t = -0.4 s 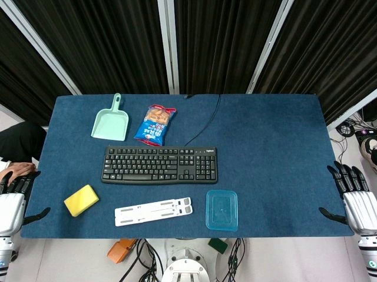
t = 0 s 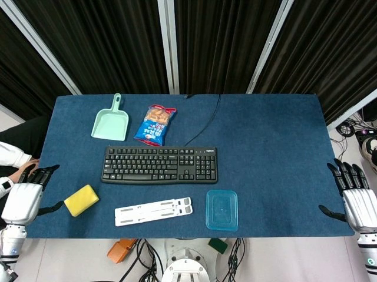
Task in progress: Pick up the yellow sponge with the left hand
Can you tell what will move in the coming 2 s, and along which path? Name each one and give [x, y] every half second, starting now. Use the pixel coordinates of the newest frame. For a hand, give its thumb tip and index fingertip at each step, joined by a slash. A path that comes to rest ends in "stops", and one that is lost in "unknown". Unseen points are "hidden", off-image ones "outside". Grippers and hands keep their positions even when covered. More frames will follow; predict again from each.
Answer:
left robot hand: [63, 202]/[59, 166] [84, 181]/[94, 166] [95, 181]/[105, 169] [97, 181]/[109, 173] [93, 177]/[102, 163]
human hand: [32, 160]/[40, 160] [27, 160]/[38, 162] [21, 162]/[33, 163] [27, 161]/[38, 162] [27, 162]/[37, 163]

